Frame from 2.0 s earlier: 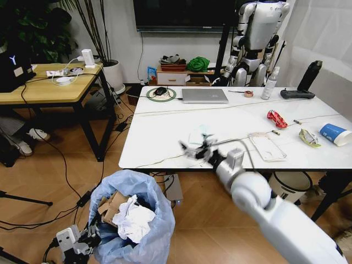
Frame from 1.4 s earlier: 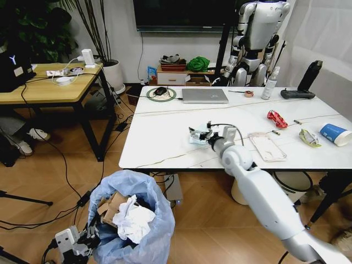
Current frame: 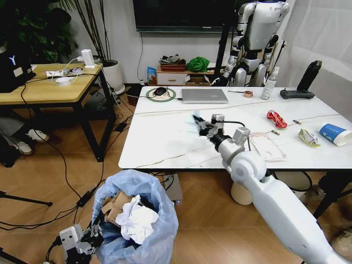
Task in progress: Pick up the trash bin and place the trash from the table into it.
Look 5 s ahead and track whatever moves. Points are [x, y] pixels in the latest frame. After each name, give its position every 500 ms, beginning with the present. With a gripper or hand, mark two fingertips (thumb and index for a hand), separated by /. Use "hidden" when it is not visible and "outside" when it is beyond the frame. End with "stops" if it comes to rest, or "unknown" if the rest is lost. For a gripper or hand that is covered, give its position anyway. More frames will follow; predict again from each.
trash bin with blue liner: [135, 219] [133, 220] [132, 219] [133, 219] [138, 220] [145, 224] [149, 226] [150, 227] stops
light blue face mask: [192, 122] [132, 173] [124, 197] [123, 201] [129, 201] [139, 208] [144, 212] [147, 213] stops
flat white plastic package: [267, 147] [267, 147] [267, 147] [267, 147] [267, 147] [267, 147] [264, 147] [258, 147] [253, 147] [248, 147] [244, 147]
small battery: [276, 133] [276, 133] [276, 133] [276, 133] [276, 133] [276, 133] [273, 133] [268, 133] [264, 133] [259, 133] [255, 133]
black remote controller: [298, 94] [298, 94] [298, 94] [298, 94] [298, 94] [298, 94] [295, 94] [292, 94] [288, 95] [285, 95] [282, 95]
robot's left gripper: [99, 215]/[99, 215] [97, 216]/[97, 216] [96, 215]/[96, 215] [96, 215]/[96, 215] [103, 214]/[103, 214] [114, 215]/[114, 215] [118, 219]/[118, 219] [119, 220]/[119, 220] stops
robot's right gripper: [198, 119]/[198, 119] [130, 166]/[130, 166] [131, 195]/[129, 198] [143, 186]/[131, 200] [228, 151]/[208, 155] [264, 189]/[242, 189] [260, 202]/[238, 203] [261, 201]/[240, 201] stops

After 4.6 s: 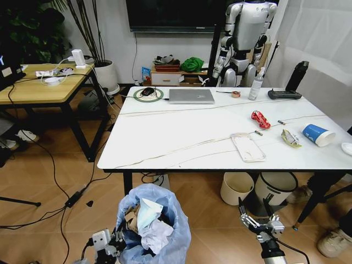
trash bin with blue liner: [153, 228] [152, 228] [154, 228] [155, 229] [155, 230] [154, 230] [150, 231] [139, 231] stops
light blue face mask: [149, 215] [148, 214] [150, 214] [150, 215] [151, 216] [150, 217] [146, 219] [135, 219] stops
flat white plastic package: [247, 147] [243, 147] [238, 147] [234, 147] [230, 147] [227, 147] stops
small battery: [259, 133] [254, 133] [250, 133] [246, 133] [242, 133] [240, 133] stops
small white dish: [350, 149] [347, 149] [343, 149] [339, 149] [335, 150] [332, 149] stops
black remote controller: [284, 95] [281, 95] [278, 95] [275, 95] [272, 93] [296, 81] [335, 63] [347, 56] [342, 53] [338, 50] [337, 50]
hand on the left: outside outside outside [287, 89]/[288, 92] [282, 87]/[285, 91] [295, 74]/[294, 79] [322, 53]/[313, 62] [334, 50]/[330, 61] [328, 45]/[324, 56] [323, 42]/[319, 53] [322, 41]/[318, 52]
hand on the right: outside outside outside outside outside outside [351, 81]/[348, 87] outside outside [351, 56]/[346, 64] [350, 55]/[342, 64]
robot's left gripper: [122, 223]/[122, 223] [121, 223]/[121, 223] [122, 223]/[122, 223] [123, 224]/[123, 224] [123, 224]/[123, 224] [124, 226]/[124, 226] [118, 229]/[118, 229] [105, 233]/[106, 233] [106, 231]/[106, 231] stops
robot's right gripper: [262, 200]/[241, 200] [263, 199]/[242, 199] [265, 199]/[244, 199] [265, 199]/[244, 199] [266, 200]/[245, 200] [270, 198]/[248, 198] [266, 158]/[242, 165] [243, 150]/[224, 158] [239, 144]/[222, 153] [241, 146]/[226, 154] [237, 149]/[233, 151]

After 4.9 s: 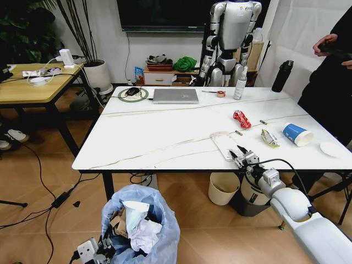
light blue face mask: [136, 217] [139, 219] [142, 218] [140, 221] [140, 218] [141, 216] [142, 215] [143, 214] [143, 213] [143, 211] [145, 210]
flat white plastic package: [227, 146] [227, 147] [224, 131] [159, 162] [112, 217] [122, 228] [124, 224] [128, 224] [132, 225] [134, 225] [137, 225]
hand on the left: [322, 41]/[318, 52] [323, 42]/[318, 53] [324, 41]/[318, 54] [328, 43]/[316, 54] [327, 41]/[316, 54] [329, 40]/[316, 53] [331, 43]/[316, 54] stops
robot's right gripper: [238, 148]/[232, 152] [234, 152]/[234, 152] [234, 138]/[234, 138] [180, 171]/[180, 171] [128, 223]/[128, 223] [143, 227]/[143, 227] [146, 225]/[146, 225] [146, 228]/[146, 228] [154, 223]/[151, 227] [162, 217]/[150, 237] [209, 179]/[192, 192]

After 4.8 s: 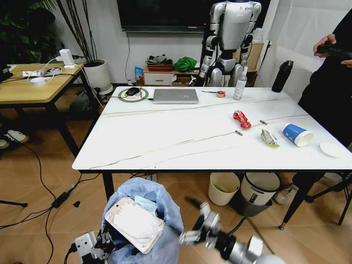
small battery: [238, 133] [238, 133] [238, 133] [238, 133] [238, 133] [227, 132] [200, 132] [155, 155] [147, 175] [143, 188] hidden
black remote controller: [335, 51] [336, 52] [337, 52] [338, 52] [339, 50] [340, 48] stops
hand on the left: [331, 43]/[316, 54] [327, 42]/[317, 53] [326, 43]/[318, 53] [326, 43]/[319, 54] [328, 40]/[320, 53] [330, 38]/[321, 51] [330, 38]/[322, 51] [331, 37]/[323, 50] stops
hand on the right: [350, 54]/[341, 62] [351, 55]/[341, 64] [351, 55]/[344, 64] [351, 56]/[346, 64] [351, 54]/[347, 61] [351, 52]/[348, 58] outside outside outside outside outside
robot's right gripper: [182, 202]/[166, 224] [244, 164]/[224, 168] [259, 132]/[239, 133] [251, 130]/[235, 130] [244, 134]/[233, 135] [241, 137]/[238, 137] [232, 132]/[232, 132] [161, 158]/[161, 158] [144, 190]/[144, 190] [152, 186]/[147, 192] [188, 158]/[173, 168]

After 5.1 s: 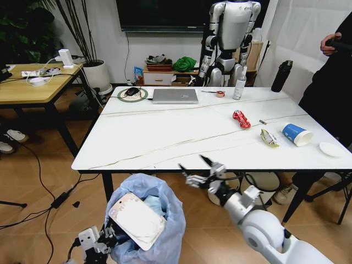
trash bin with blue liner: [145, 221] [149, 222] [153, 222] [156, 224] [157, 224] [157, 224] [157, 224] [158, 224] stops
light blue face mask: [151, 210] [155, 211] [158, 213] [162, 215] [162, 215] [163, 215] [163, 215] [163, 215] [164, 216] stops
flat white plastic package: [137, 221] [142, 222] [145, 224] [149, 226] [150, 226] [150, 227] [150, 227] [151, 227] [151, 227] stops
small white dish: [331, 149] [331, 149] [331, 149] [331, 149] [329, 149] [327, 150] [320, 149] [313, 149] [306, 150] [297, 150] [290, 150]
black remote controller: [341, 46] [340, 51] [339, 53] [337, 58] [310, 74] [277, 93] [269, 96] [263, 98] [258, 99] [253, 99] [247, 99]
hand on the left: [333, 36]/[325, 48] [328, 43]/[321, 54] [326, 46]/[320, 57] [320, 55]/[315, 60] [303, 69]/[300, 71] [284, 84]/[281, 84] [280, 93]/[269, 88] [275, 96]/[264, 91] [279, 89]/[266, 89] [271, 91]/[263, 89] [265, 95]/[257, 91]
hand on the right: outside [351, 57]/[348, 64] [351, 59]/[347, 66] [350, 62]/[341, 71] [348, 65]/[335, 77] [346, 67]/[329, 83] [337, 66]/[322, 80] [327, 64]/[316, 77] [314, 62]/[307, 73] [307, 59]/[301, 69] outside
robot's left gripper: [110, 219]/[110, 219] [114, 217]/[114, 217] [120, 220]/[120, 220] [123, 220]/[123, 220] [123, 221]/[123, 221] [124, 221]/[124, 221] [124, 221]/[124, 221] [124, 221]/[124, 221] [125, 222]/[125, 222] stops
robot's right gripper: [198, 157]/[181, 166] [257, 160]/[237, 165] [272, 181]/[251, 182] [269, 184]/[249, 185] [270, 184]/[250, 185] [271, 184]/[251, 184] [271, 183]/[252, 184] [271, 182]/[251, 183] [271, 181]/[252, 182] [272, 180]/[253, 180] [272, 179]/[253, 179]

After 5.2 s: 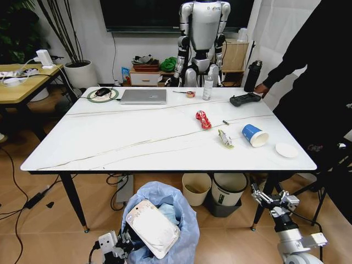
trash bin with blue liner: [160, 226] [160, 227] [156, 227] [152, 226] stops
light blue face mask: [166, 217] [165, 218] [161, 217] [158, 215] stops
flat white plastic package: [153, 229] [153, 230] [148, 230] [145, 228] stops
small white dish: [287, 150] [282, 150] [282, 150] [282, 150] [282, 150] [282, 150] [283, 149] [284, 149] [285, 149] [279, 139] [270, 124]
robot's left gripper: [127, 224]/[127, 224] [128, 228]/[128, 228] [121, 227]/[121, 227] [117, 224]/[117, 224] stops
robot's right gripper: [271, 178]/[253, 178] [275, 162]/[257, 163] [276, 140]/[258, 141] [296, 139]/[274, 140] [292, 133]/[271, 134] [283, 136]/[263, 135] [283, 143]/[264, 145] [284, 149]/[268, 150] [278, 150]/[272, 150] [278, 146]/[278, 146] [211, 132]/[211, 132]

